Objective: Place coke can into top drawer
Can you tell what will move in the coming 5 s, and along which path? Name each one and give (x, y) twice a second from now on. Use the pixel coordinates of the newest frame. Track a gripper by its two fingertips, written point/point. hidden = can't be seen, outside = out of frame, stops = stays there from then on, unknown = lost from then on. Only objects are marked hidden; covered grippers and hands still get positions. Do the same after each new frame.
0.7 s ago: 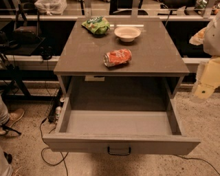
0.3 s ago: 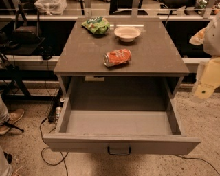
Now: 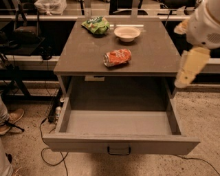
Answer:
red coke can: (118, 57) (118, 57) (118, 57) (118, 57) (118, 57) (118, 57) (118, 56) (120, 54) (124, 57) (131, 66) (129, 77)
robot gripper: (179, 86)/(178, 75) (144, 64)/(143, 55) (134, 56)/(132, 48) (126, 61)/(125, 51) (122, 65)/(122, 54) (121, 68)/(120, 56) (120, 65)/(120, 55) (122, 62)/(121, 53) (126, 65)/(125, 57) (132, 75)/(130, 65) (129, 86)/(128, 76)

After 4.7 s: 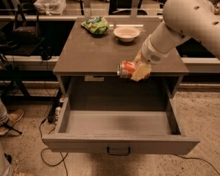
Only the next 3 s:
red coke can: (133, 70) (127, 81) (121, 91) (118, 98) (120, 98) (124, 100) (129, 102)
robot gripper: (134, 80)/(132, 70) (127, 90)/(126, 80) (120, 99)/(119, 89) (116, 105)/(116, 96) (118, 106)/(118, 96) (123, 109)/(123, 99) (131, 114)/(130, 102)

